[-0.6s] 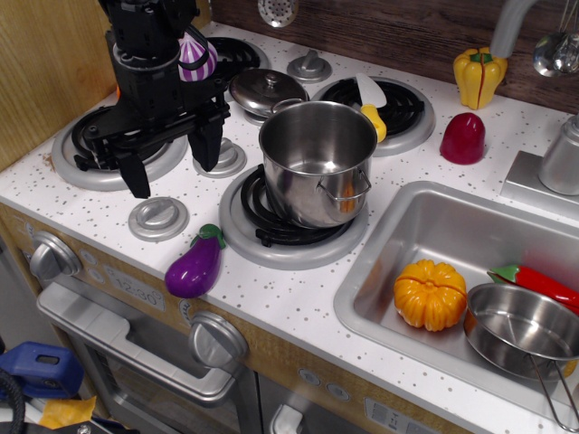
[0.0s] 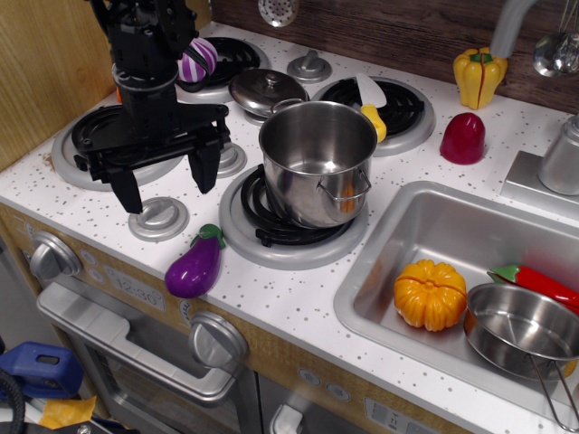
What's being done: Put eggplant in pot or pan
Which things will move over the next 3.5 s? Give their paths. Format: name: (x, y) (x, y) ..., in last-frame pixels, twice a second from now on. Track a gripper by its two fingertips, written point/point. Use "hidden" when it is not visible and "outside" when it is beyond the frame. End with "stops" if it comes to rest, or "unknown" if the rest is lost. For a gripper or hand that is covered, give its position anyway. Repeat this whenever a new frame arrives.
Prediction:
purple toy eggplant: (195, 264) (195, 264) (195, 264) (193, 264) (183, 248) (169, 189) (209, 104) (296, 87)
black gripper: (135, 212)/(206, 191) (142, 233)/(213, 222) (150, 255)/(219, 254) (155, 270)/(219, 272) (149, 261)/(210, 263) (134, 202)/(199, 205) (174, 117)/(243, 118) (263, 104)/(329, 101)

